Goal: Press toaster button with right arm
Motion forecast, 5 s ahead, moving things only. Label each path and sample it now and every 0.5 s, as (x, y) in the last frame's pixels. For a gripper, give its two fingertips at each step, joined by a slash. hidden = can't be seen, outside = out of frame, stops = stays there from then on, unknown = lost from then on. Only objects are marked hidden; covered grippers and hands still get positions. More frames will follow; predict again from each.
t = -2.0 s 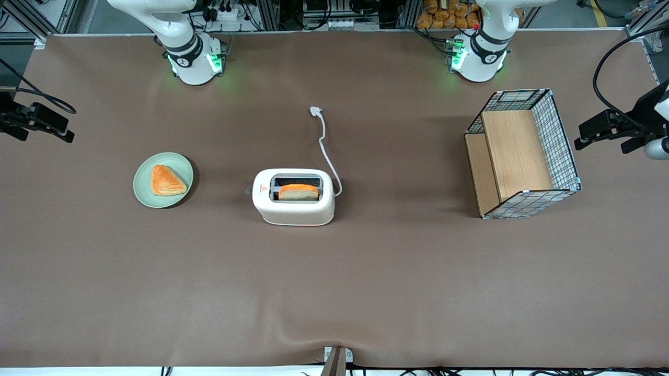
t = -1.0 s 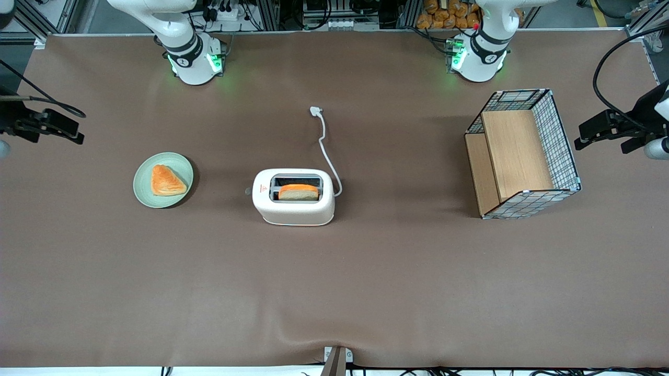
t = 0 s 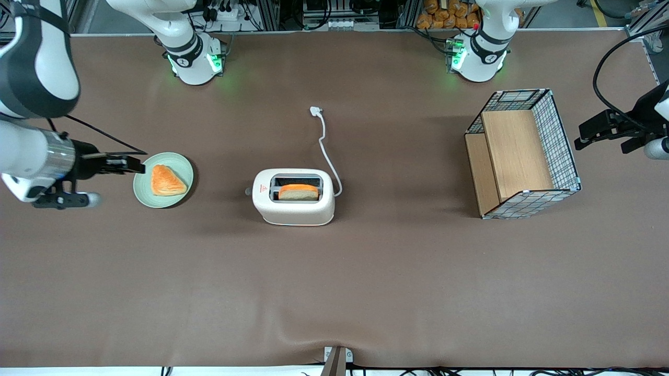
gripper: (125, 170)/(145, 169) (176, 178)/(176, 178) (215, 187)/(215, 187) (235, 189)/(235, 189) (240, 189)/(241, 189) (246, 188)/(246, 188) (251, 189)/(251, 189) (252, 190)/(252, 190) (252, 192)/(252, 192) stops

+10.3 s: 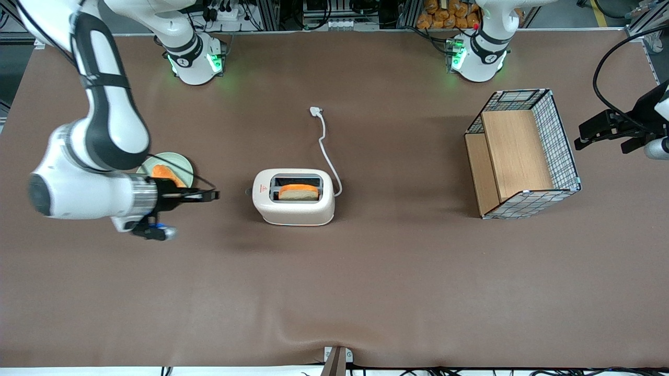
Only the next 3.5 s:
gripper: (211, 194)/(220, 194) (134, 206)/(164, 205) (69, 190)/(103, 189) (34, 128)/(74, 129) stops

